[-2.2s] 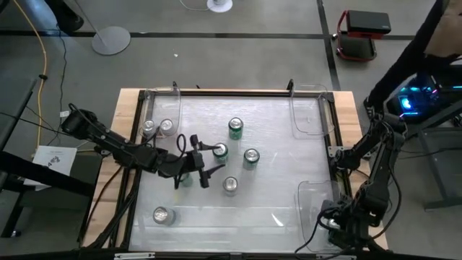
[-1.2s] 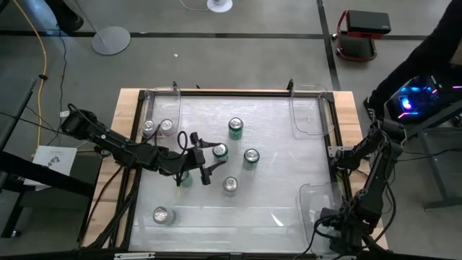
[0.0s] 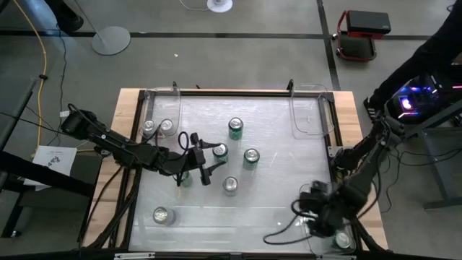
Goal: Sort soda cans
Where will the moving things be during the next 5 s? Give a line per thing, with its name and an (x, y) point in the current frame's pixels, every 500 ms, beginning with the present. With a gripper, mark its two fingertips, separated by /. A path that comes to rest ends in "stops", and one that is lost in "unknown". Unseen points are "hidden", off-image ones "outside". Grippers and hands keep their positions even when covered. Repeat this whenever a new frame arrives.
green soda can: (250, 159) (250, 159) (250, 159) (250, 159) (250, 159) (251, 159) (284, 192) (313, 221) (322, 238) (321, 244) (321, 244)
robot's left gripper: (221, 146)/(225, 161) (220, 149)/(225, 164) (219, 154)/(223, 169) stops
robot's right gripper: (303, 222)/(305, 203) (252, 173)/(256, 156) (246, 163)/(250, 147) (247, 167)/(251, 150) (246, 163)/(250, 147) (247, 166)/(250, 153) (279, 195)/(279, 179) (319, 228)/(324, 214) (320, 240)/(325, 226) (319, 244)/(322, 229) (320, 246)/(323, 230)

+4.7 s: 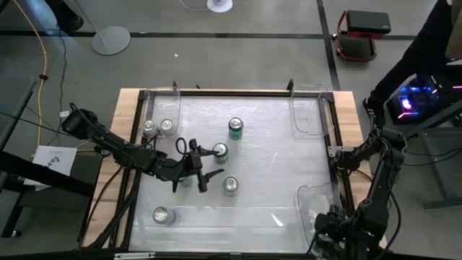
green soda can: (235, 129) (235, 129) (235, 129) (235, 129) (235, 129) (235, 129) (235, 129) (235, 129) (235, 129) (235, 129) (258, 132)
robot's right gripper: (319, 245)/(322, 229) (321, 247)/(322, 230) (320, 249)/(322, 232) (321, 249)/(325, 231) (324, 253)/(327, 234) (308, 242)/(312, 223) (255, 174)/(258, 155) (228, 129)/(233, 114) (231, 129)/(236, 115) (230, 132)/(234, 119) (247, 130)/(251, 117)

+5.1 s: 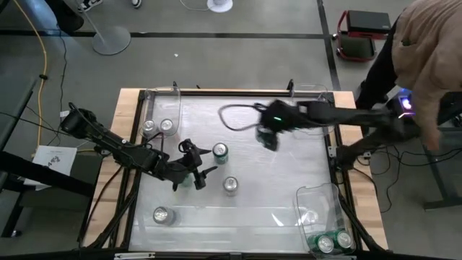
green soda can: (264, 133) (309, 182) (323, 202) (333, 212) (333, 219) stops
robot's left gripper: (211, 152)/(217, 166) (211, 152)/(217, 166) (212, 151)/(217, 165) (212, 151)/(217, 165) (212, 150)/(217, 165) (212, 150)/(217, 164) (212, 150)/(217, 165) (213, 151)/(217, 166) (202, 149)/(208, 163) stops
robot's right gripper: (259, 135)/(262, 122) (305, 184)/(308, 171) (323, 208)/(328, 195) (328, 212)/(334, 199) (329, 221)/(334, 207) (337, 225)/(343, 209) (335, 220)/(342, 204) (281, 185)/(286, 168) (225, 164)/(226, 146) (214, 160)/(215, 145) (213, 159)/(214, 143)

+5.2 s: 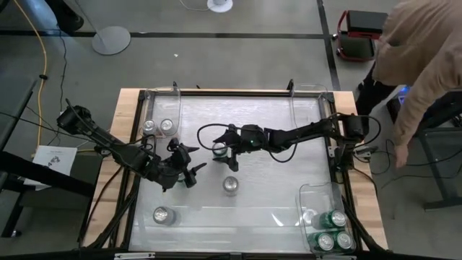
green soda can: (220, 153) (220, 153) (221, 152) (231, 156) (280, 181) (310, 199) (313, 208) (316, 216) (318, 221) stops
robot's right gripper: (213, 158)/(213, 142) (214, 157)/(216, 140) (215, 156)/(217, 139) (219, 150)/(221, 138) (283, 180)/(282, 165) (313, 204)/(314, 189) (319, 214)/(320, 202) (319, 219)/(321, 207) (319, 225)/(320, 212) (317, 225)/(318, 211) (315, 230)/(316, 212)

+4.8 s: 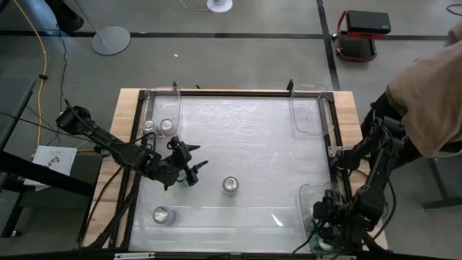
green soda can: (183, 177) (183, 177) (183, 177) (183, 177) (183, 177) (183, 177) (184, 175) (198, 163) (234, 160) (253, 163) (253, 165)
robot's left gripper: (201, 147)/(207, 160) (201, 147)/(207, 160) (201, 147)/(207, 160) (182, 164)/(182, 180) (174, 169)/(175, 185) (180, 166)/(183, 182) (182, 165)/(184, 178) (194, 160)/(195, 174) (239, 145)/(238, 160) (256, 156)/(253, 169) (256, 154)/(252, 171)
robot's right gripper: (316, 228)/(317, 211) (312, 229)/(312, 211) (260, 202)/(258, 183) (230, 177)/(228, 160) (235, 188)/(233, 171) (239, 196)/(236, 179) (253, 198)/(251, 181) (272, 193)/(274, 174) (275, 190)/(278, 172) (281, 178)/(288, 162) (275, 181)/(282, 166)

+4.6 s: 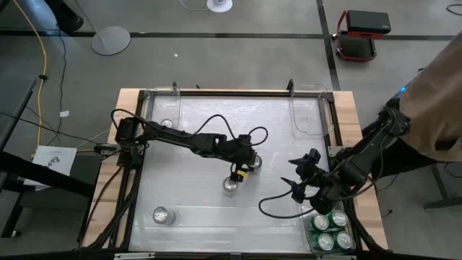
robot's left gripper: (256, 156)/(253, 169) (256, 152)/(252, 171) (226, 137)/(226, 158) (210, 136)/(213, 156) (209, 139)/(212, 159) stops
robot's right gripper: (281, 177)/(288, 162) (273, 181)/(279, 165) (249, 178)/(250, 163) (249, 172)/(249, 157) (249, 175)/(248, 160) (248, 171)/(249, 156) (249, 172)/(250, 158) (252, 175)/(253, 159) stops

